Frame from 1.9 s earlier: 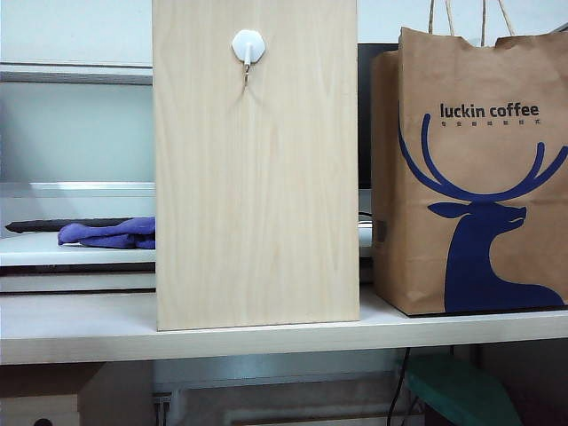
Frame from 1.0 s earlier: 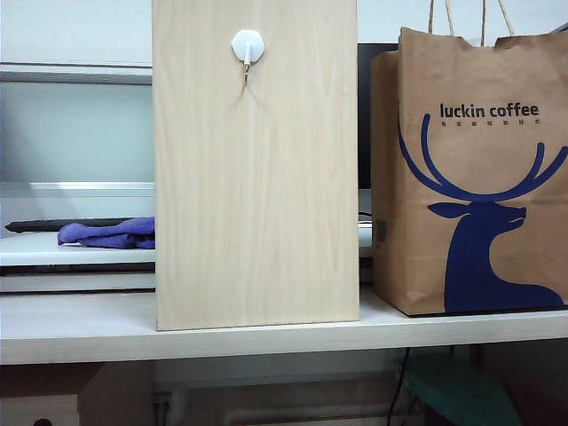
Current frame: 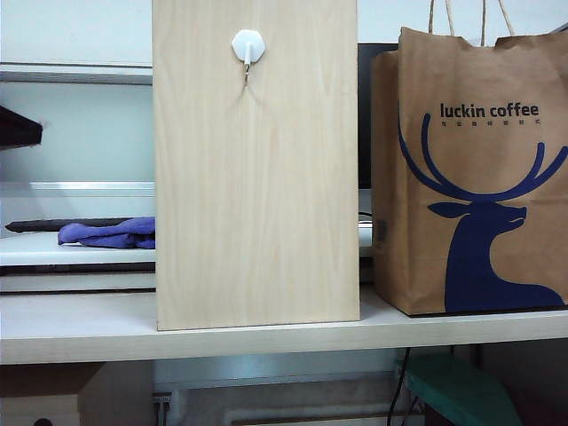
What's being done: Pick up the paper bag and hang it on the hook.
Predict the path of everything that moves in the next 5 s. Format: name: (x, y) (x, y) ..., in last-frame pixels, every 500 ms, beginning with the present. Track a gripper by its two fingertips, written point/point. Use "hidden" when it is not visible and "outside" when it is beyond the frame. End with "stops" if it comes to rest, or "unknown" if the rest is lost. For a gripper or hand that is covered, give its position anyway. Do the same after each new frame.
brown Luckin Coffee paper bag: (476, 170) (476, 170) (476, 170) (498, 146) (493, 155) (313, 213) (291, 243) (279, 249) (260, 250) (228, 261) (232, 269)
robot's left gripper: (49, 126)/(49, 126) (49, 126)/(49, 126) (49, 126)/(49, 126) (49, 126)/(49, 126) (37, 133)/(37, 133) (11, 142)/(11, 142) stops
robot's right gripper: outside outside/(466, 5) (428, 20)/(456, 33) outside outside outside (213, 18)/(215, 19) (239, 22)/(241, 24) (211, 33)/(213, 35) (192, 28)/(194, 30) (189, 41)/(191, 43)

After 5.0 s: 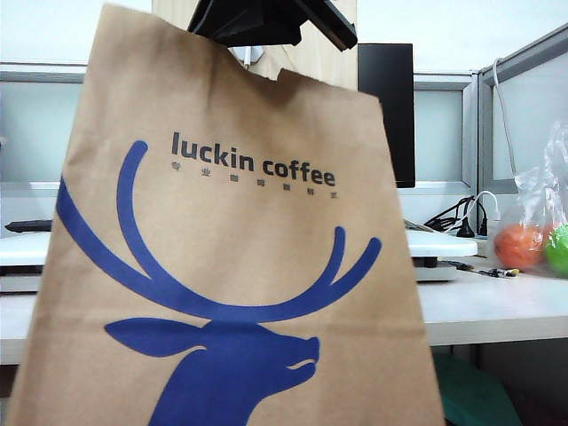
brown Luckin Coffee paper bag: (233, 270) (213, 287) (257, 295) (243, 312) (243, 326) (232, 337) stops
robot's left gripper: (10, 142)/(10, 142) (10, 142)/(10, 142) (10, 142)/(10, 142) (10, 142)/(10, 142) (10, 142)/(10, 142) (10, 142)/(10, 142) (10, 142)/(10, 142) outside outside outside outside
robot's right gripper: (189, 41)/(192, 43) (176, 73)/(178, 74) (214, 103)/(216, 104) (204, 123)/(206, 124) (197, 151)/(199, 153) (184, 145)/(206, 156) (223, 68)/(246, 85) outside outside outside outside

